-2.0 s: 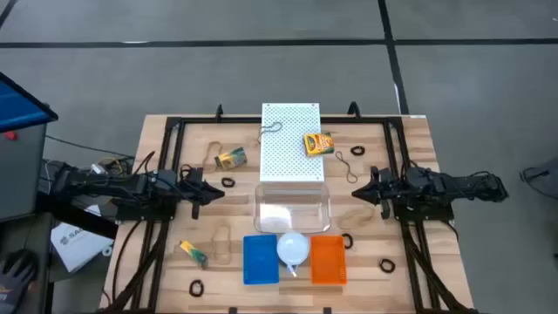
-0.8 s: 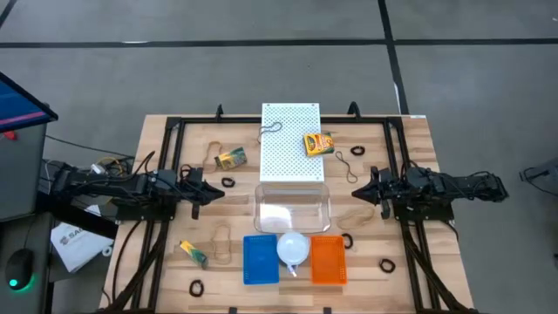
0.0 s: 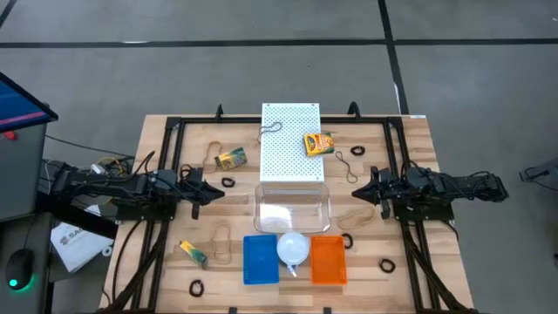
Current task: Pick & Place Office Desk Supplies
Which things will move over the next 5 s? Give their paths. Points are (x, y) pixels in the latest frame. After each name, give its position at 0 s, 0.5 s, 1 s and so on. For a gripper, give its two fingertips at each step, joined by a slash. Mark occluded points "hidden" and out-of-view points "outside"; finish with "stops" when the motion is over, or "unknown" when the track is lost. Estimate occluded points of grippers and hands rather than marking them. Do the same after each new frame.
robot's left gripper: (225, 194)/(225, 195) (225, 193)/(225, 193) (224, 199)/(224, 199) (225, 188)/(225, 188) (225, 192)/(226, 192) (227, 190)/(228, 190) (205, 134)/(205, 139) (181, 152)/(188, 159) (187, 155)/(196, 162) (191, 150)/(199, 156) (195, 147)/(204, 153)
robot's right gripper: (352, 194)/(352, 194) (352, 194)/(352, 194) (352, 194)/(352, 193) (351, 192)/(351, 191) (370, 158)/(370, 158) (365, 158)/(365, 158) (382, 146)/(381, 142) (390, 156)/(395, 150) (394, 152)/(399, 148) (377, 155)/(385, 151) (358, 154)/(361, 158)

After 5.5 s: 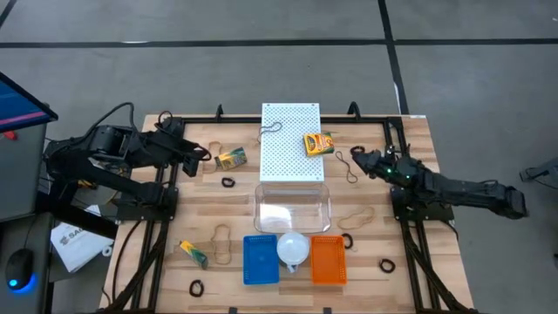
yellow and green crayon box: (319, 144) (319, 144) (319, 144) (319, 144) (320, 144) (321, 144) (322, 143) (321, 147) (318, 161) (328, 181) (319, 207)
robot's left gripper: (200, 145)/(208, 151) (203, 144)/(211, 150) (205, 145)/(213, 151) (205, 146)/(213, 152) (205, 146)/(213, 152) (205, 147)/(213, 153) (207, 146)/(215, 152) (212, 153)/(219, 160) (224, 160)/(230, 168) stops
robot's right gripper: (350, 151)/(352, 157) (343, 148)/(343, 153) (329, 144)/(330, 149) (319, 144)/(321, 150) (319, 145)/(321, 150) (324, 145)/(326, 151) (324, 146)/(324, 147) (327, 152)/(325, 153) (320, 165)/(320, 164) (332, 188)/(334, 185) (322, 209)/(325, 207)

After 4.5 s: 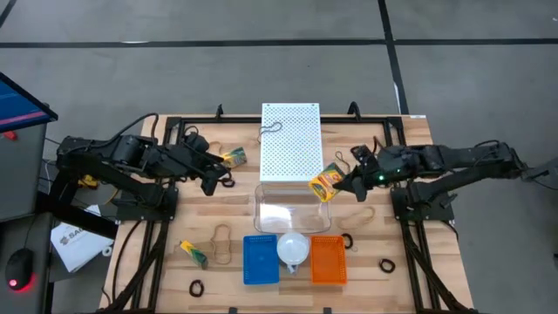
yellow and green crayon box: (328, 181) (319, 207) (312, 200) (309, 203) hidden hidden hidden hidden (282, 219) stops
robot's left gripper: (225, 159)/(231, 168) (225, 158)/(231, 167) (226, 164)/(233, 172) (231, 169)/(238, 176) (227, 162)/(235, 169) (226, 161)/(234, 168) (226, 161)/(234, 168) (226, 161)/(234, 168) (226, 161)/(234, 168) (209, 166)/(216, 173) (217, 152)/(225, 167)
robot's right gripper: (332, 188)/(334, 185) (322, 209)/(325, 207) (311, 208)/(316, 205) (307, 210)/(312, 209) (301, 209)/(306, 207) (303, 213)/(311, 210) (304, 211)/(314, 207) (297, 209)/(305, 206) (287, 202)/(295, 199) (310, 187)/(318, 184) (327, 181)/(338, 177)

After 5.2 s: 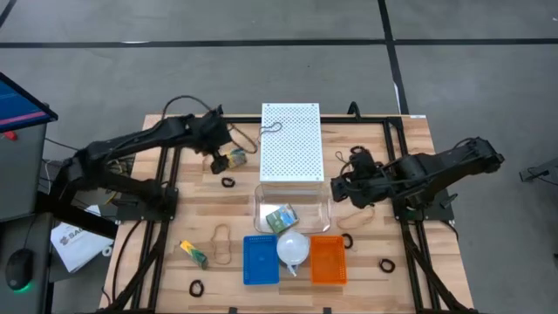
yellow and green crayon box: (231, 159) (231, 159) (231, 159) (237, 163) (253, 172) (269, 181) (282, 192) (294, 204) (305, 212) stops
robot's left gripper: (222, 144)/(229, 160) (232, 145)/(237, 160) (234, 153)/(237, 162) (233, 155)/(235, 158) (233, 175)/(233, 179) (266, 185)/(267, 189) (289, 192)/(290, 196) (288, 192)/(291, 200) (284, 184)/(286, 193) (216, 214)/(213, 224) (198, 239)/(189, 253)

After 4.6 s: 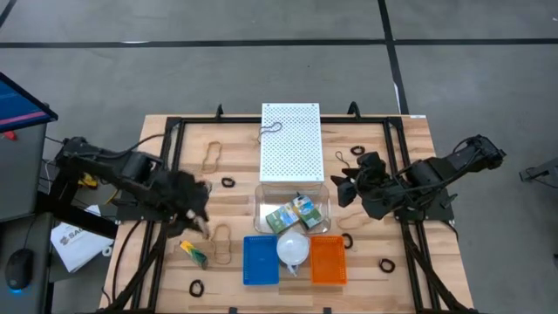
yellow and green crayon box: (194, 254) (194, 254) hidden hidden (215, 245) (241, 229) (272, 209) (283, 202) (280, 202) stops
robot's left gripper: (206, 223)/(202, 233) (199, 244)/(189, 259) (201, 250)/(192, 265) (195, 251)/(190, 262) (206, 252)/(205, 257) (250, 193)/(251, 197) (278, 202)/(278, 206) (276, 206)/(277, 210) (273, 182)/(275, 191) (248, 201)/(248, 206) (214, 231)/(215, 240)

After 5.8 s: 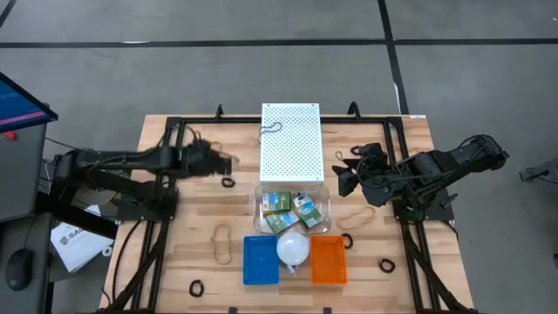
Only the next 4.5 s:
dark gray rubber band: (269, 131) (269, 131) (269, 131) (270, 131) (262, 135) (247, 162) (244, 204) (249, 229) (254, 254) (256, 255)
robot's left gripper: (215, 162)/(227, 162) (248, 143)/(252, 151) (254, 136)/(258, 144) (262, 130)/(266, 137) (252, 134)/(252, 134) (238, 152)/(238, 152) (238, 221)/(238, 221) (246, 264)/(246, 264) (254, 271)/(254, 271) (254, 265)/(254, 265)

